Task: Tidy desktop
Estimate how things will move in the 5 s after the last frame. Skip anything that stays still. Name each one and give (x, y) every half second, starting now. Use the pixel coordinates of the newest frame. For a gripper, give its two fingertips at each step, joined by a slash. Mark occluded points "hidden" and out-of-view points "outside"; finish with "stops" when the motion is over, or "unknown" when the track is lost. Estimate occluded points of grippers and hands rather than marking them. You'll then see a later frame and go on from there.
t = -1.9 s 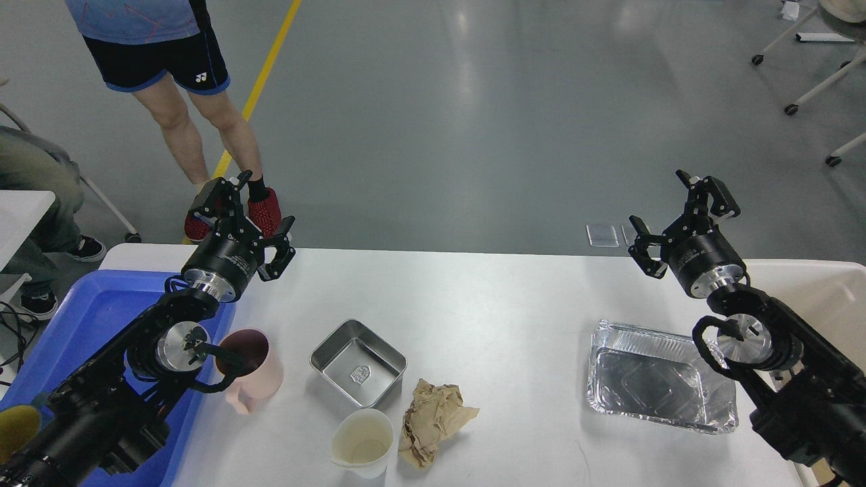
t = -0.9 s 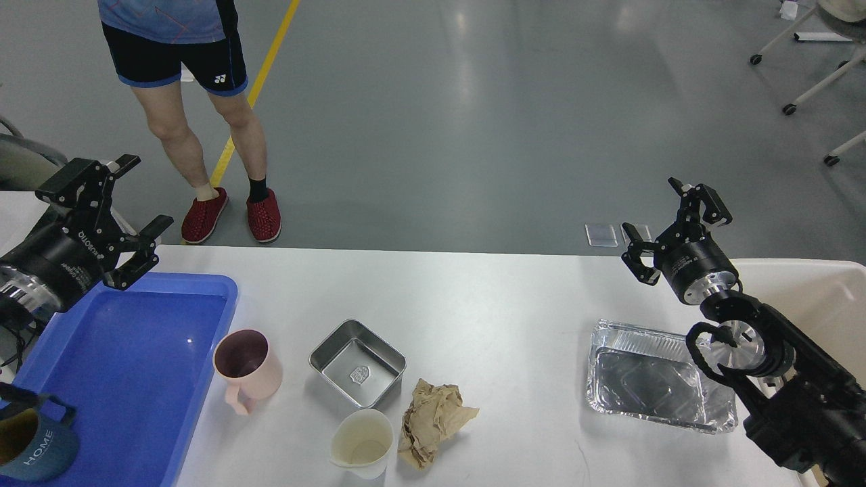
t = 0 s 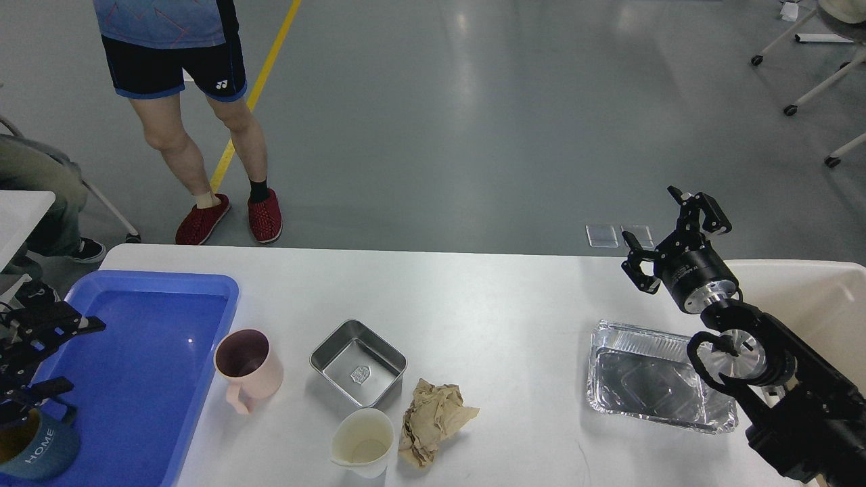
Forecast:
pink mug: (249, 368) (249, 368) (249, 368) (249, 368) (249, 368) (256, 367) (257, 363) (198, 286) (134, 239) (115, 333) (115, 410)
robot's left gripper: (86, 317)/(55, 373) (199, 336)/(164, 376) (234, 337)/(198, 368) (238, 343)/(207, 370) (238, 353)/(219, 369) (232, 368)/(227, 372) (225, 370)/(225, 370) (168, 294)/(168, 294) (101, 248)/(101, 248) (87, 357)/(86, 358) (80, 426)/(79, 427)
robot's right gripper: (667, 182)/(626, 223) (665, 187)/(624, 227) (666, 187)/(625, 228) (668, 189)/(627, 230) (669, 193)/(629, 233) (670, 196)/(630, 236) stops

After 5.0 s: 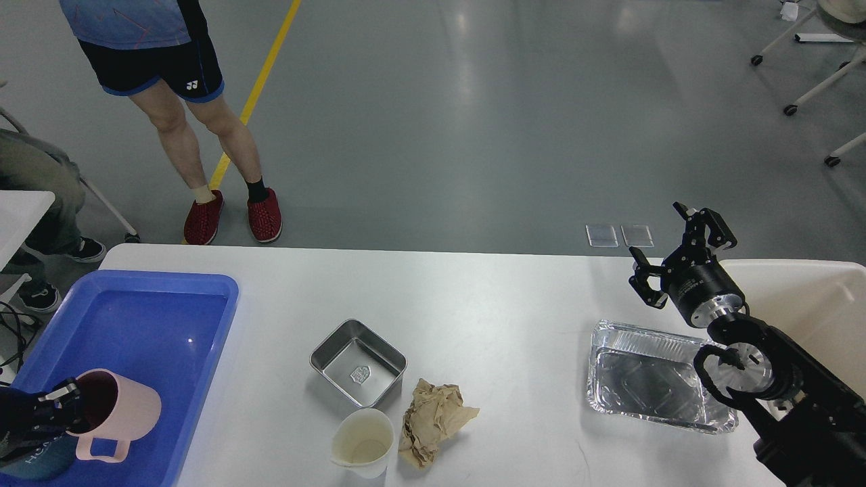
pink mug: (115, 409) (119, 428) stops
small steel container: (357, 365) (357, 365) (357, 365) (357, 365) (357, 365) (357, 365) (357, 365) (357, 365) (346, 374) (270, 335) (153, 286)
robot's left gripper: (79, 422)/(78, 424) (89, 439)/(73, 452) (102, 416)/(57, 454) (90, 325)/(44, 365) (48, 178)/(8, 220) (216, 246)/(185, 283) (332, 369)/(300, 402) (344, 376)/(323, 401) (319, 390)/(319, 391) (258, 357)/(258, 357) (130, 286)/(130, 286)
robot's right gripper: (674, 200)/(633, 241) (674, 203)/(634, 243) (675, 203)/(635, 244) (672, 203)/(633, 243) (672, 202)/(632, 242) (670, 204)/(630, 244) (670, 205)/(630, 245) (669, 210)/(631, 250) (669, 212)/(630, 252) (668, 211)/(630, 251) (661, 214)/(623, 254)

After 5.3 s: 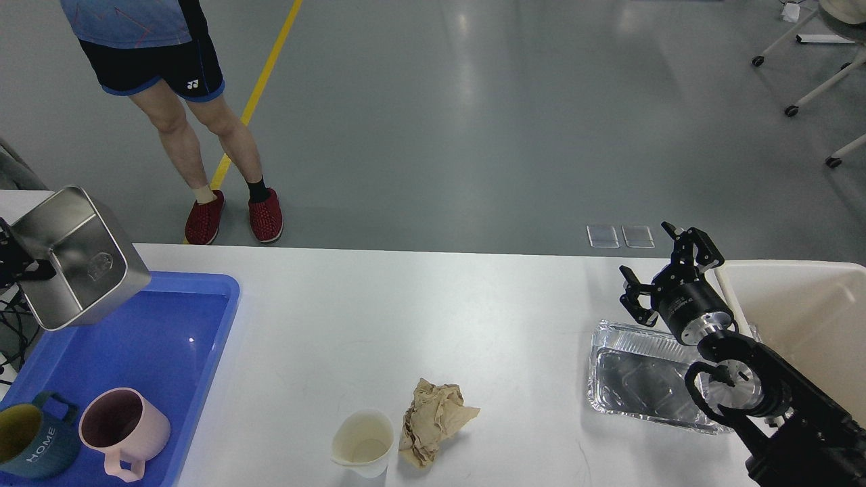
small steel container: (78, 257) (45, 285) (79, 310) (120, 326) (124, 333) stops
robot's left gripper: (49, 270)/(49, 270) (9, 303)/(8, 304) (60, 339)/(59, 339) (100, 348)/(93, 362) (98, 326)/(73, 372) (146, 250)/(122, 294) (205, 210)/(176, 252) (217, 212)/(190, 257) (303, 177)/(323, 228) (267, 178)/(304, 220) (268, 188)/(306, 228)
robot's right gripper: (662, 220)/(624, 260) (661, 220)/(623, 260) (659, 226)/(621, 266) (658, 233)/(621, 273) (659, 230)/(622, 270) (655, 231)/(618, 270) (650, 233)/(613, 273) (650, 236)/(613, 275) (649, 235)/(613, 275) (650, 230)/(613, 270) (714, 220)/(697, 271)

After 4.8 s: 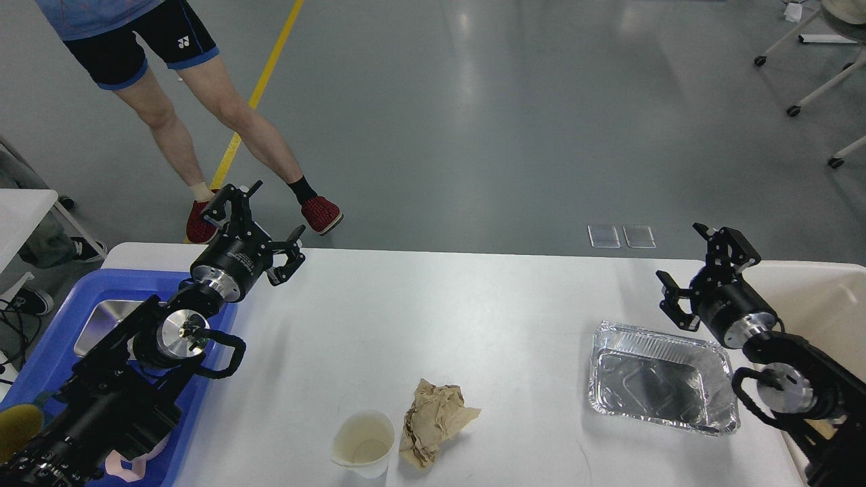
aluminium foil tray: (660, 377) (660, 377) (660, 377) (660, 377) (660, 377) (659, 377) (647, 368) (613, 327) (576, 261) (526, 246) (527, 239)
robot's left gripper: (264, 184)/(302, 224) (281, 196)/(319, 235) (299, 213)/(335, 252) (307, 212)/(343, 252) (326, 221)/(362, 260) (328, 229)/(363, 269) (324, 235)/(359, 274) (322, 241)/(357, 280) (312, 245)/(346, 284) (306, 247)/(341, 286) (301, 247)/(335, 286)
robot's right gripper: (698, 222)/(666, 266) (727, 308)/(737, 363) (824, 319)/(854, 379) (777, 384)/(809, 433) (723, 389)/(753, 431) (696, 380)/(726, 412) (690, 389)/(690, 389) (656, 357)/(656, 357) (620, 280)/(620, 280) (572, 258)/(572, 258) (574, 263)/(574, 263)

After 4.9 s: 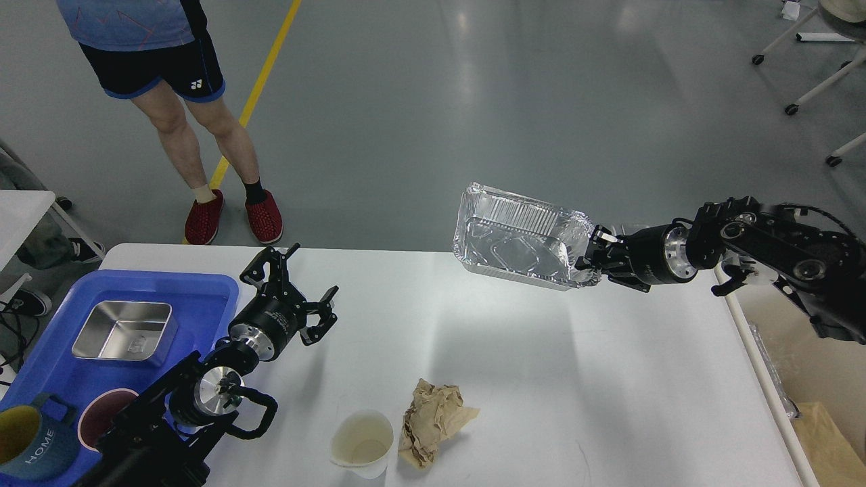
aluminium foil tray: (528, 238) (522, 247) (508, 273) (513, 268) (529, 280) stops
robot's left gripper: (301, 247)/(335, 286) (299, 248)/(333, 287) (300, 248)/(334, 287) (298, 242)/(331, 283) (320, 247)/(340, 295) (216, 245)/(210, 301) (144, 292)/(113, 342) (237, 363)/(194, 390) (311, 388)/(269, 409) (344, 406)/(302, 424) (358, 420)/(319, 434)
robot's right gripper: (574, 261)/(574, 261) (573, 267)/(573, 267) (560, 290)/(560, 290) (563, 284)/(563, 284) (577, 296)/(577, 296) (583, 298)/(583, 298) stops

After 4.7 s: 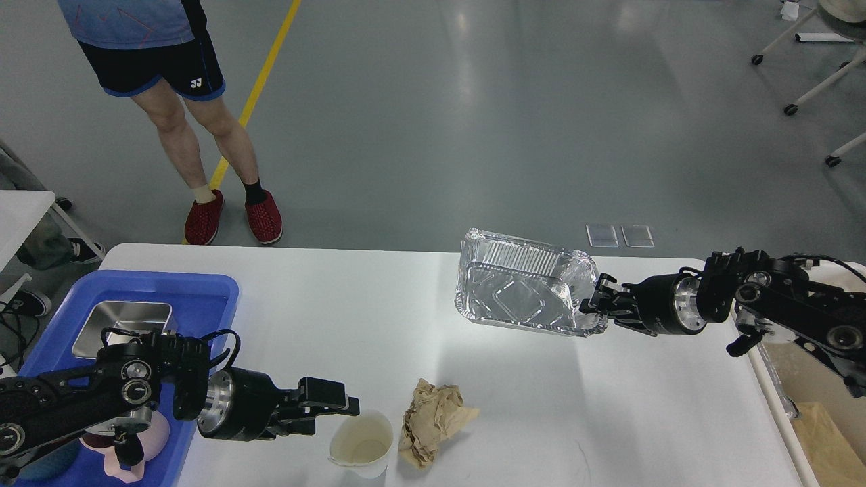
aluminium foil tray: (529, 283) (531, 285) (532, 287) (533, 291) (533, 296) (535, 293) (537, 293) (532, 291) (521, 286) (510, 280) (505, 285)
white paper cup: (363, 444) (359, 441) (356, 438) (347, 434) (320, 425) (231, 364) (143, 307) (208, 277) (329, 247) (447, 222) (502, 252)
robot's left gripper: (356, 405)/(316, 423) (356, 424)/(318, 436) (349, 432)/(326, 440) (328, 435)/(326, 436) (308, 438)/(308, 438) (177, 381)/(175, 381) (100, 298)/(98, 299) (150, 245)/(148, 246) (320, 192)/(318, 193) (424, 226)/(422, 227) (493, 247)/(454, 263)
robot's right gripper: (578, 304)/(578, 304) (580, 304)/(580, 304) (582, 309)/(582, 309) (581, 313)/(581, 313) (581, 317)/(581, 317) (584, 314)/(584, 314) (583, 315)/(583, 315) (584, 316)/(584, 316) (570, 307)/(570, 307) (557, 301)/(557, 301) (554, 306)/(554, 306)

